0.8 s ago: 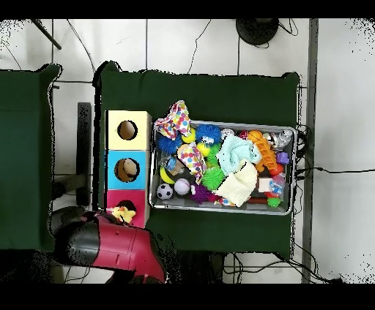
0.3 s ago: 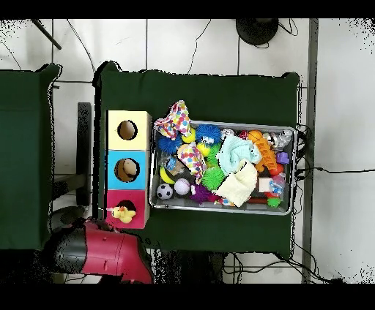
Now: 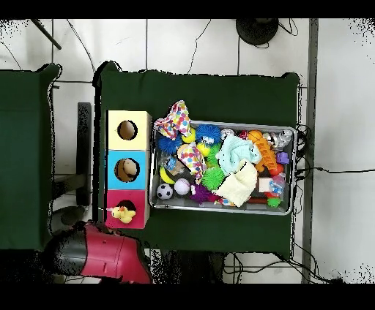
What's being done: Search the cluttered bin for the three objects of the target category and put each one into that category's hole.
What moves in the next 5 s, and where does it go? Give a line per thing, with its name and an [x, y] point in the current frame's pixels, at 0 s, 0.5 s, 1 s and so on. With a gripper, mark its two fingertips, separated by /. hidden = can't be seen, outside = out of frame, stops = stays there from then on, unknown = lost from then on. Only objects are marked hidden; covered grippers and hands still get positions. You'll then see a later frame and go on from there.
gripper: [113, 227]/[113, 227] [118, 229]/[118, 229] [119, 228]/[119, 228] [119, 230]/[119, 230] [119, 232]/[119, 232] [123, 231]/[123, 231] stops

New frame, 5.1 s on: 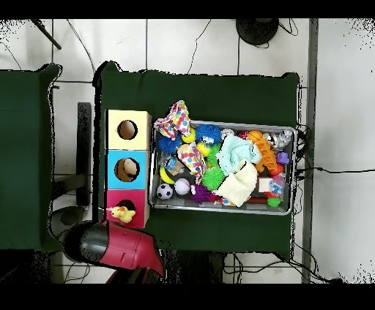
yellow plush duck: [123, 214] [123, 214] [123, 214] [123, 212] [122, 203] [123, 194] [124, 191] hidden hidden hidden hidden
gripper: [126, 229]/[126, 229] [126, 229]/[126, 229] [126, 229]/[126, 229] [125, 228]/[125, 228] [121, 208]/[121, 208] [121, 195]/[121, 195] [124, 189]/[124, 189] [130, 188]/[130, 188] [136, 182]/[136, 182] stops

